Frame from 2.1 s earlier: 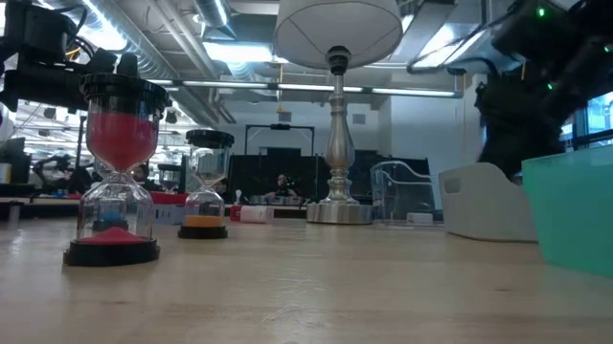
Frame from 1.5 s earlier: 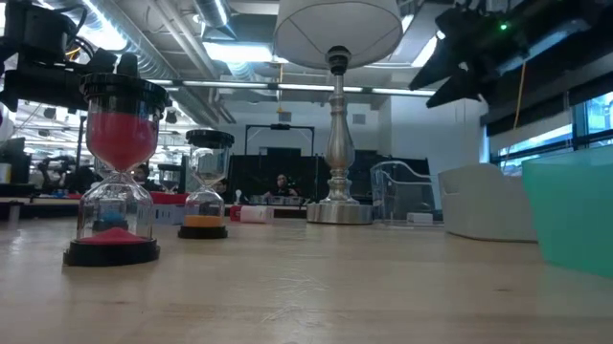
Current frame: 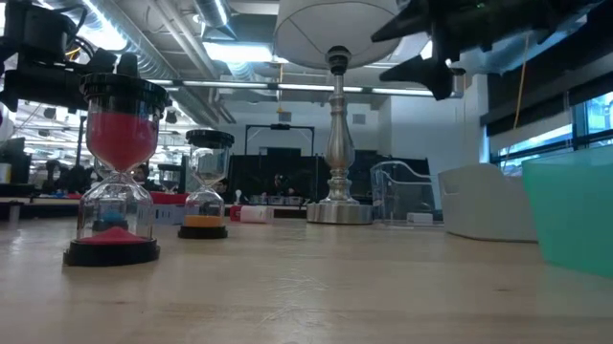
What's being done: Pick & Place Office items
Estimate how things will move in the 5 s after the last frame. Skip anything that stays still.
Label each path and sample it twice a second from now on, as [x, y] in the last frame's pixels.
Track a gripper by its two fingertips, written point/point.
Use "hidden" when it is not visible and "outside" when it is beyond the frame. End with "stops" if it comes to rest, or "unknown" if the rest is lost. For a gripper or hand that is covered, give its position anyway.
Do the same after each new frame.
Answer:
robot's left gripper: [164, 116]/[173, 104] [164, 117]/[173, 101] [176, 79]/[177, 60] [198, 58]/[196, 37] [157, 139]/[175, 130] [110, 171]/[139, 170] [92, 186]/[131, 186] [82, 204]/[127, 201] [79, 210]/[122, 211] [101, 213]/[131, 212] [212, 122]/[228, 105]
robot's right gripper: [371, 40]/[379, 77] [370, 46]/[383, 85] [372, 53]/[389, 89] [375, 56]/[392, 90] [375, 59]/[393, 92] [378, 72]/[398, 100] [381, 83]/[401, 108] [381, 84]/[399, 106] [381, 84]/[399, 106] [380, 82]/[397, 106] [374, 67]/[391, 94]

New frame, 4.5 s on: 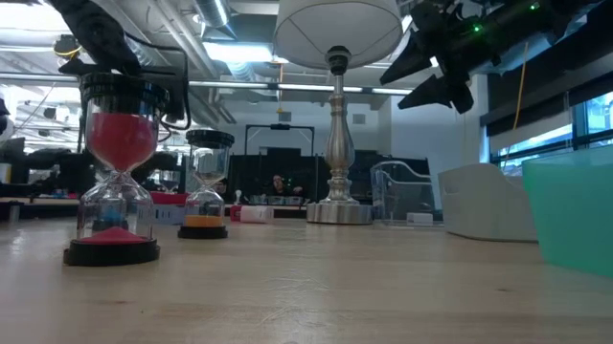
translucent plastic box: hidden hidden [245, 33] [259, 29] [273, 32] [279, 28] [292, 19] [338, 6] hidden hidden hidden
robot's left gripper: [101, 213]/[131, 212] [212, 122]/[228, 105] [260, 52]/[265, 24] [277, 44]/[276, 8] [293, 47]/[288, 7] [298, 44]/[293, 4] [302, 40]/outside [369, 13]/outside outside outside outside
robot's right gripper: [380, 82]/[397, 106] [374, 67]/[391, 94] [358, 13]/[367, 39] [318, 3]/[316, 23] outside/[299, 15] outside/[308, 24] outside/[319, 25] outside/[332, 3] outside outside outside

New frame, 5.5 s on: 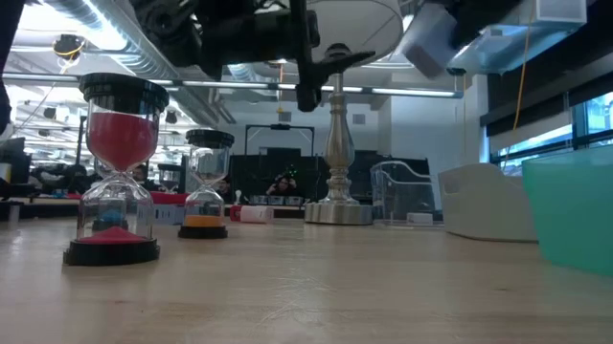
translucent plastic box: [430, 40] [492, 100] hidden hidden hidden hidden hidden hidden hidden hidden hidden
robot's left gripper: [376, 54]/[376, 2] [371, 67]/[372, 20] [371, 66]/[373, 19] [369, 68]/[370, 22] [364, 71]/[365, 29] [300, 76]/[300, 38] [198, 123]/[184, 111] [186, 154]/[166, 152] [187, 167]/[173, 165] [214, 169]/[206, 167] [182, 195]/[168, 197]
robot's right gripper: [452, 48]/[439, 59] [502, 105]/[499, 109] [559, 178]/[562, 175] [547, 182]/[551, 179] [539, 174]/[545, 171] [500, 127]/[503, 132] [481, 118]/[496, 128] [479, 118]/[497, 128] [478, 117]/[497, 128] [471, 117]/[493, 127] [468, 115]/[492, 127]

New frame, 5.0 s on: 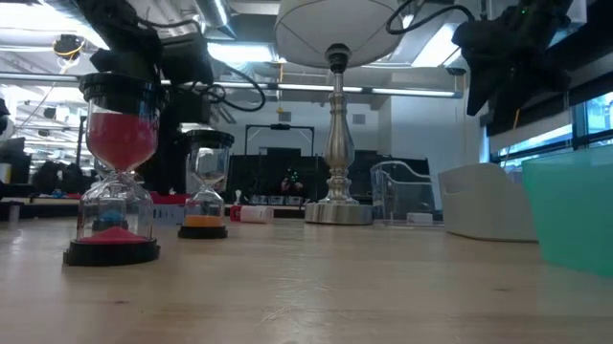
flat red pad: [169, 198] [169, 198] [169, 198] [169, 198] [169, 198] [176, 193] [215, 161] [268, 111] [284, 110] [302, 115] [310, 109]
robot's left gripper: [182, 195]/[168, 197] [188, 187]/[175, 190] [181, 194]/[169, 198] [184, 193]/[173, 196] [180, 198]/[170, 201] [179, 198]/[173, 200] [220, 155]/[219, 158] [265, 108]/[268, 109] [279, 114]/[284, 115] [300, 114]/[306, 113] [305, 110]/[311, 110]
robot's right gripper: [468, 115]/[492, 127] [462, 112]/[486, 125] [462, 112]/[485, 125] [462, 112]/[485, 125] [462, 112]/[485, 125] [462, 112]/[485, 125] [423, 85]/[446, 107] [352, 50]/[371, 84] [310, 70]/[330, 109] [304, 78]/[324, 115] [307, 83]/[326, 117]

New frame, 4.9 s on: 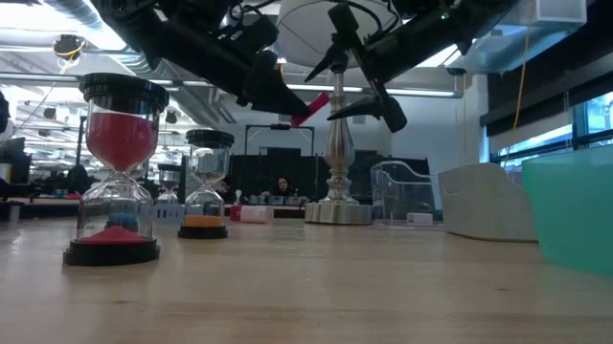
flat red pad: [309, 110] [312, 104] [314, 106] [339, 112] [420, 123] [463, 149] [467, 161] hidden hidden hidden hidden
robot's left gripper: [304, 113]/[310, 113] [306, 108]/[312, 108] [307, 107]/[312, 108] [303, 100]/[311, 97] [264, 109]/[275, 107] [258, 104]/[270, 103] [258, 104]/[270, 103] [246, 130]/[257, 126] [182, 171]/[200, 168] [167, 192]/[199, 191] [156, 224]/[194, 225]
robot's right gripper: [306, 82]/[326, 118] [310, 89]/[322, 111] [314, 98]/[318, 105] [334, 110]/[339, 116] [428, 118]/[435, 121] [457, 148]/[464, 149] [458, 157]/[466, 157] [450, 158]/[472, 158] [449, 129]/[476, 136] [449, 123]/[475, 131] [455, 126]/[478, 132]

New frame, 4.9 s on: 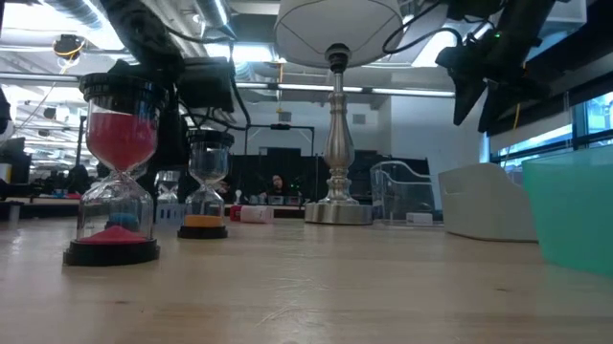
small blue and white staple box: [170, 214] [171, 212] [251, 147] [277, 112] [294, 101] [311, 90] [322, 83] [329, 82] [331, 82] [334, 86] [335, 89]
robot's left gripper: [158, 221]/[195, 222] [168, 217]/[193, 216] [250, 158]/[269, 148] [273, 125]/[291, 112] [303, 118]/[323, 110] [305, 105]/[326, 98] [311, 99]/[332, 91] [319, 99]/[339, 90] [320, 100]/[340, 90] [320, 99]/[341, 89] [320, 109]/[349, 88]
robot's right gripper: [454, 125]/[477, 132] [457, 126]/[476, 132] [414, 99]/[433, 114] [387, 95]/[406, 119] [394, 76]/[407, 106] [362, 33]/[375, 71] [345, 37]/[364, 81] [320, 53]/[343, 100] [323, 68]/[338, 98] [326, 75]/[334, 90] [339, 85]/[347, 100]

